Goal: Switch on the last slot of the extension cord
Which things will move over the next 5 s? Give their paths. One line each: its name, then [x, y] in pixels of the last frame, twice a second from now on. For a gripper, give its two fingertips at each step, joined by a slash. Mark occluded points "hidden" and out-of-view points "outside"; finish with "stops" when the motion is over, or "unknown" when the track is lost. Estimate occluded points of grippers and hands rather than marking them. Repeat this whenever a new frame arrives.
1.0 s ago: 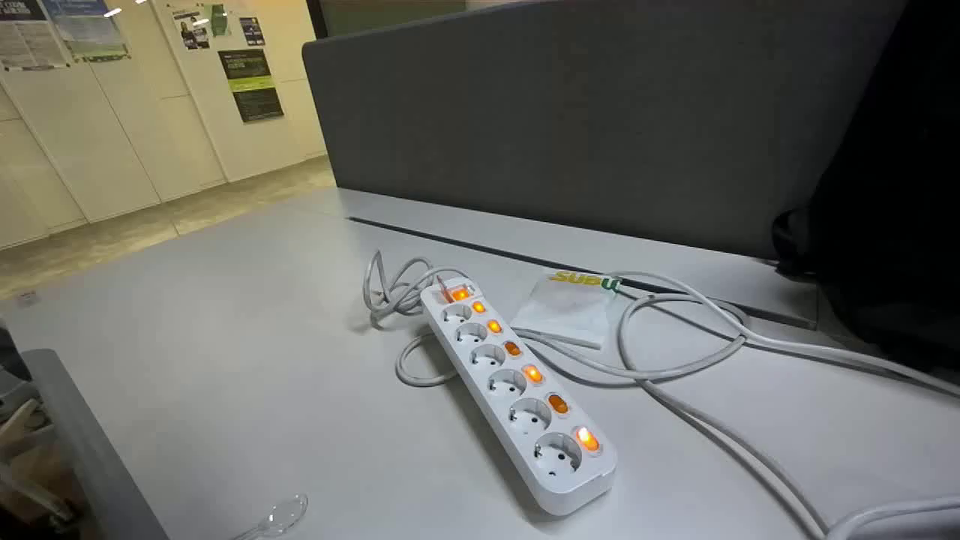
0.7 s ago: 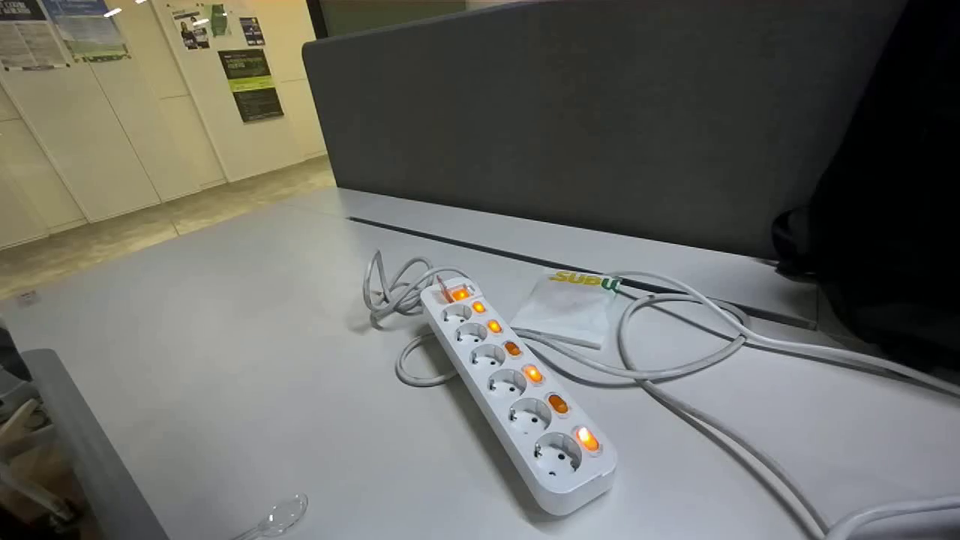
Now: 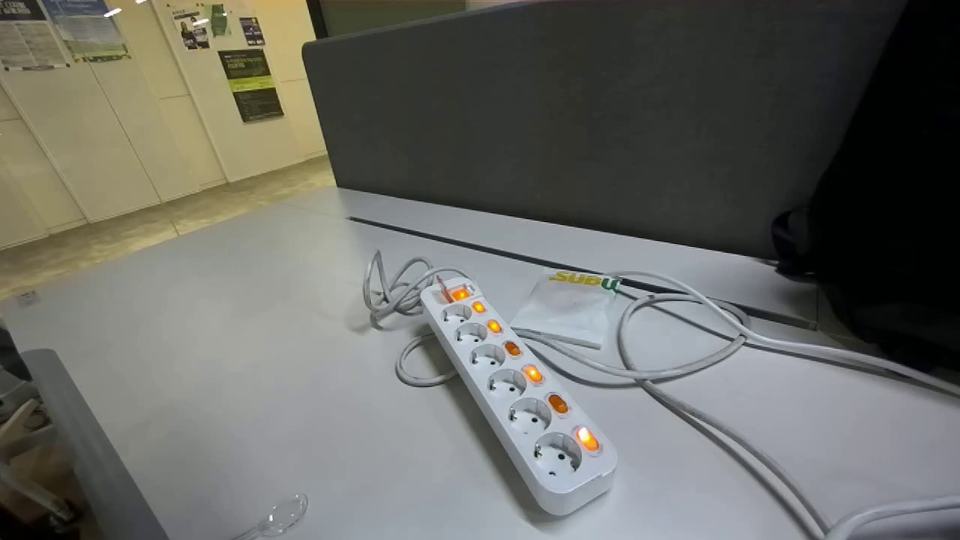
black robot gripper: outside outside [432, 56]/[643, 19] [488, 68]/[693, 25] [533, 222]/[670, 229] [526, 338]/[562, 355] [517, 357]/[527, 360] [528, 369]/[537, 372] [548, 398]/[557, 402] [567, 425]/[577, 429] [575, 429]/[584, 433]

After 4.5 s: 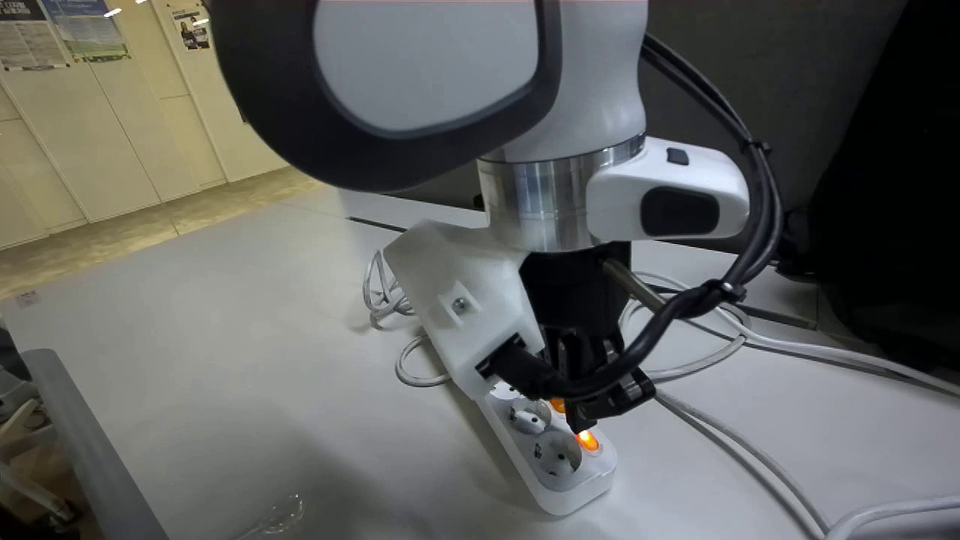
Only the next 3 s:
black robot gripper: [567, 424]/[576, 429] [575, 429]/[584, 433] [582, 433]/[591, 437] [589, 436]/[598, 441] [585, 434]/[594, 439] [581, 432]/[590, 437] [578, 430]/[586, 435]

